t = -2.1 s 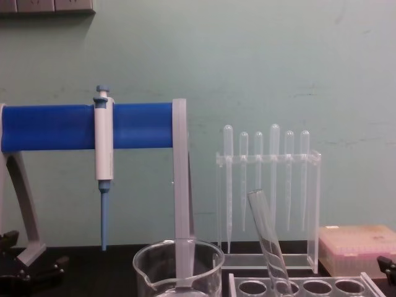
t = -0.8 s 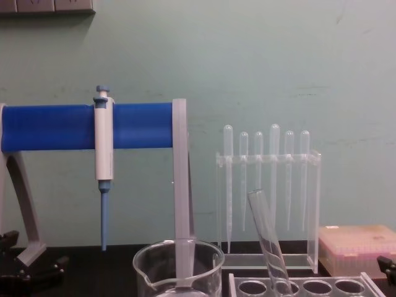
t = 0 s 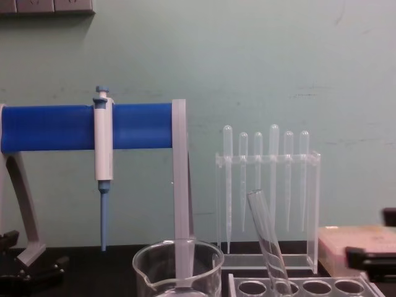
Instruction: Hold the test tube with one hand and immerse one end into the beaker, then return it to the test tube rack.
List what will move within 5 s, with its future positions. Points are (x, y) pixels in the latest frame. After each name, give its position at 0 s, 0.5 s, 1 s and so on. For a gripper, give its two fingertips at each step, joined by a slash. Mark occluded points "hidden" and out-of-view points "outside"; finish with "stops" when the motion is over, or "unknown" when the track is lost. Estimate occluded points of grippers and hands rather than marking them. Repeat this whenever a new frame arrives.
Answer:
glass test tube: (275, 262) (275, 262) (275, 262) (276, 262) (276, 261) (283, 218) (289, 183) (289, 180) stops
robot's right gripper: (357, 258)/(393, 217) (277, 261)/(307, 225) (247, 258)/(279, 224) (243, 257)/(271, 227) (248, 244)/(262, 231) (260, 193)/(268, 187) (271, 138)/(280, 134) stops

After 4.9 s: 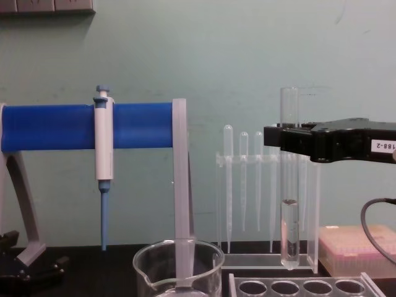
glass test tube: (290, 179) (290, 179) (290, 179) (290, 179) (290, 179) (290, 179) (261, 151) (197, 156) (179, 221) (178, 255) (178, 255)
robot's right gripper: (271, 138)/(280, 134) (271, 138)/(280, 134) (271, 138)/(280, 134) (271, 138)/(280, 134) (271, 138)/(280, 134) (271, 138)/(280, 134) (254, 121)/(264, 117) (170, 103)/(181, 100) (157, 186)/(168, 180) (159, 220)/(169, 214) (159, 220)/(169, 214)

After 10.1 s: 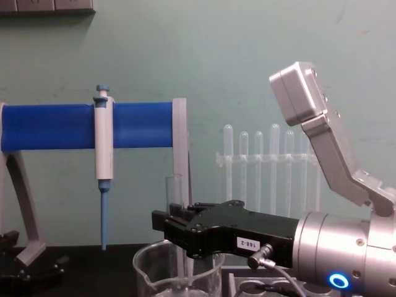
glass test tube: (178, 255) (178, 255) (178, 255) (178, 255) (178, 255) (178, 255) (178, 255) (178, 255) (178, 255) (178, 255) (178, 237)
robot's right gripper: (159, 220)/(169, 214) (159, 220)/(169, 214) (159, 220)/(169, 214) (159, 220)/(169, 214) (159, 220)/(169, 214) (159, 220)/(169, 214) (159, 220)/(169, 214) (159, 220)/(169, 214) (159, 220)/(169, 214) (159, 220)/(169, 214) (158, 207)/(168, 201)

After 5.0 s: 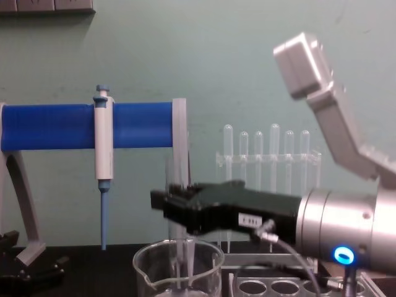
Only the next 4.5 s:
glass test tube: (178, 236) (192, 131) (269, 148) (275, 193) (281, 238) (278, 250) (276, 262) stops
robot's right gripper: (158, 202)/(168, 196) (173, 92)/(185, 90) (248, 106)/(258, 102) (261, 169)/(271, 163) (260, 202)/(270, 195) (257, 228)/(266, 221) (254, 242)/(273, 226) (339, 265)/(376, 238) (393, 258)/outside (389, 263)/outside

